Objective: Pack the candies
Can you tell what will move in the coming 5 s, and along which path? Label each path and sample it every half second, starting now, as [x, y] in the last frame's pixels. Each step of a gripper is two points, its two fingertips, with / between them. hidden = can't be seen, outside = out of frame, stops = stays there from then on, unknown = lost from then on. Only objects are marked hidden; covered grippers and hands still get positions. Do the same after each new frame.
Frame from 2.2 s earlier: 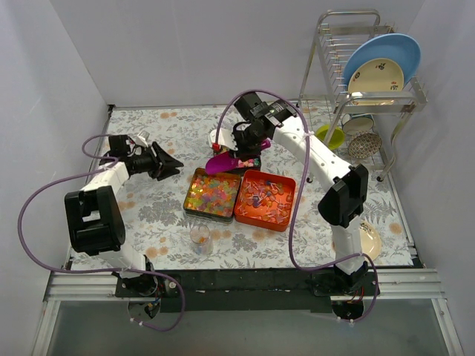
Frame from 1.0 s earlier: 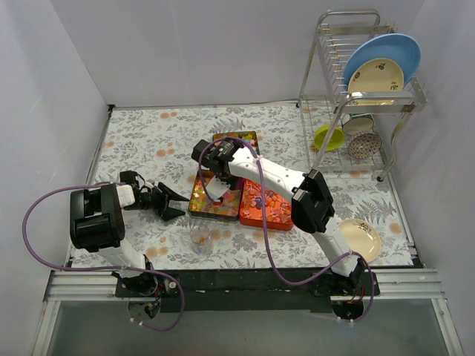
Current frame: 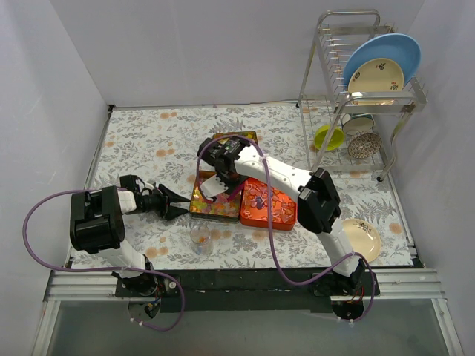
magenta plastic scoop: [234, 188] [226, 201] [217, 203] [215, 200] [222, 195] [225, 181] [226, 189] [223, 212] [220, 214] [220, 210] [221, 201]
robot's left gripper: [188, 210]/[190, 201] [189, 210]/[191, 200] [189, 209]/[192, 200] [186, 203]/[188, 192] [175, 189]/[177, 178] [172, 183]/[172, 172] [168, 181]/[170, 170] [165, 181]/[168, 171] [165, 182]/[169, 172] [166, 183]/[169, 173] [166, 182]/[173, 173]
robot's right gripper: [247, 177]/[243, 172] [242, 190]/[238, 186] [233, 194]/[229, 189] [226, 200]/[223, 195] [232, 196]/[229, 191] [236, 186]/[234, 181] [239, 191]/[236, 185] [239, 205]/[235, 200] [238, 203]/[233, 197] [233, 198]/[227, 193] [232, 192]/[227, 187]

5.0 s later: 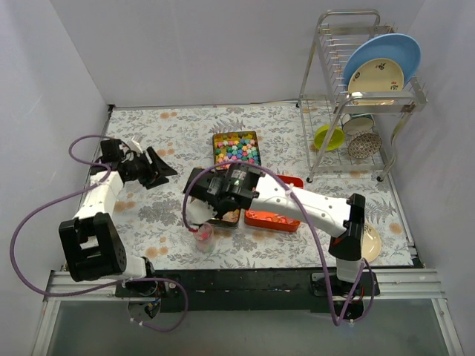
magenta plastic scoop: [221, 200] [261, 136] [259, 127] [252, 122] [266, 115] [291, 101] [295, 97] [293, 98] stops
gold tin of translucent gummy candies: [215, 200] [216, 199] [210, 198] [162, 187] [159, 185] [159, 185] [159, 185] [157, 185] [147, 185] [130, 185] [129, 184]
orange tin of lollipops: [274, 202] [274, 202] [274, 202] [274, 202] [274, 202] [273, 202] [261, 201] [221, 196] [199, 195] [182, 174] [183, 174]
robot's left gripper: [169, 180]/[176, 173] [186, 184]/[196, 182] [181, 187]/[191, 187] [132, 178]/[142, 178] [190, 130]/[202, 134] [246, 177]/[256, 184] [245, 194]/[255, 202] [206, 189]/[217, 194] [181, 181]/[191, 187] [176, 155]/[187, 159] [228, 140]/[231, 141]
robot's right gripper: [235, 188]/[231, 182] [280, 141]/[282, 133] [271, 134]/[273, 127] [263, 130]/[265, 123] [275, 124]/[278, 117] [302, 110]/[307, 103] [304, 107]/[309, 101] [300, 108]/[305, 102] stops

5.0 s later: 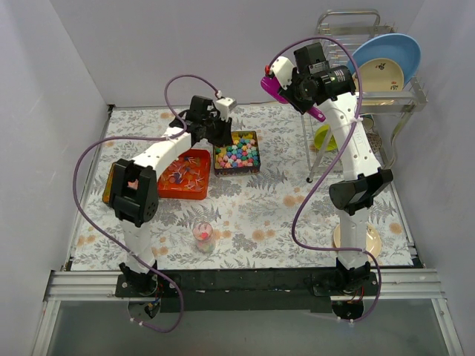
magenta plastic scoop: [289, 98] [289, 98] [286, 100] [283, 104] [272, 137] [255, 145] [253, 149] [248, 149] [243, 149] stops
dark tin of colourful star candies: [237, 153] [237, 157] [236, 175] [231, 190] stops
robot's left gripper: [230, 142]/[232, 143] [228, 173]/[229, 173] [217, 192]/[218, 193] [210, 181]/[217, 185] [215, 140]/[224, 139] [222, 145]/[227, 141] [215, 143]/[221, 136] [218, 147]/[222, 141] [221, 144]/[221, 144] [223, 150]/[223, 150] [222, 152]/[222, 152]
robot's right gripper: [297, 108]/[302, 102] [296, 108]/[301, 102] [293, 111]/[298, 105] [290, 114]/[294, 108] [283, 152]/[284, 146] [265, 151]/[266, 144] [266, 155]/[266, 148] [260, 155]/[261, 148] [254, 155]/[254, 148] [263, 154]/[266, 137] [262, 150]/[264, 133]

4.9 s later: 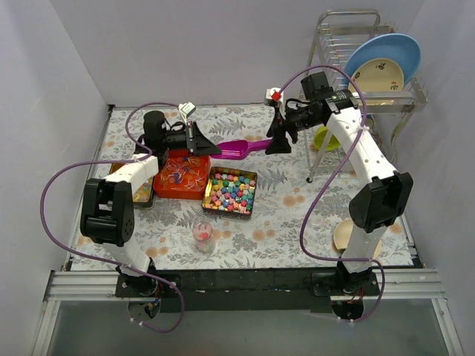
magenta plastic scoop: [243, 148] [244, 149] [245, 148] [254, 148] [254, 162] [253, 165] [250, 175] [249, 183] [241, 192] [229, 196] [227, 196]
robot's left gripper: [222, 151]/[222, 151] [222, 152]/[223, 151] [222, 151]/[223, 150] [212, 151]/[217, 147] [202, 186]/[202, 186] [198, 208]/[199, 207] [200, 223]/[201, 223] [208, 220]/[208, 220] [209, 218]/[209, 217] stops
robot's right gripper: [265, 152]/[267, 136] [256, 153]/[256, 138] [257, 150]/[257, 143] [265, 151]/[265, 145] [267, 157]/[263, 151] [265, 156]/[260, 151] [260, 163]/[255, 158] [266, 169]/[260, 165] [260, 178]/[256, 173] [245, 190]/[241, 185] [242, 198]/[240, 193]

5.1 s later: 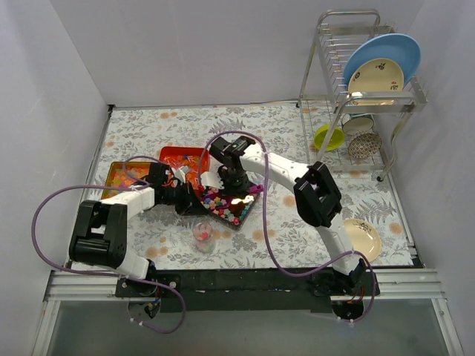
magenta plastic scoop: [227, 196] [226, 199] [231, 193] [231, 182] [232, 178] [234, 193] [231, 204] [227, 206] [228, 207] [223, 205] [221, 208]
robot's left gripper: [207, 212]/[208, 212] [192, 183]/[196, 181] [159, 170]/[163, 166] [158, 171]/[163, 167] [156, 169]/[162, 165] [157, 170]/[163, 165] [159, 172]/[165, 168] [159, 175]/[165, 171] [159, 176]/[165, 171] [154, 176]/[160, 171] [154, 180]/[160, 174]
robot's right gripper: [242, 199]/[240, 193] [242, 201]/[240, 196] [247, 195]/[246, 189] [252, 192]/[251, 185] [245, 173]/[243, 166] [253, 193]/[250, 186] [253, 200]/[249, 193] [247, 199]/[243, 192] [249, 203]/[245, 197] [241, 200]/[237, 193] [239, 200]/[235, 193]

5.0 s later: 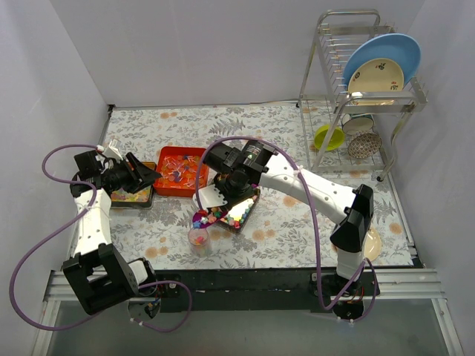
magenta plastic scoop: [221, 208] [221, 208] [220, 210] [218, 210] [222, 202] [226, 191] [231, 181] [236, 171] [246, 165] [258, 167] [266, 168]
robot's left gripper: [154, 180]/[160, 174] [154, 179]/[160, 173] [154, 179]/[160, 173] [155, 179]/[160, 173] [157, 178]/[162, 172] [188, 182]/[191, 179] [193, 179]/[197, 174] [197, 180]/[201, 175] [194, 174]/[199, 170] [189, 184]/[190, 183] [190, 193]/[191, 193]
robot's right gripper: [239, 200]/[235, 193] [240, 198]/[235, 192] [237, 199]/[231, 193] [236, 196]/[230, 191] [238, 194]/[232, 189] [251, 175]/[250, 168] [235, 170]/[234, 163] [231, 169]/[230, 161] [257, 166]/[257, 159] [273, 168]/[273, 161] [272, 169]/[272, 163]

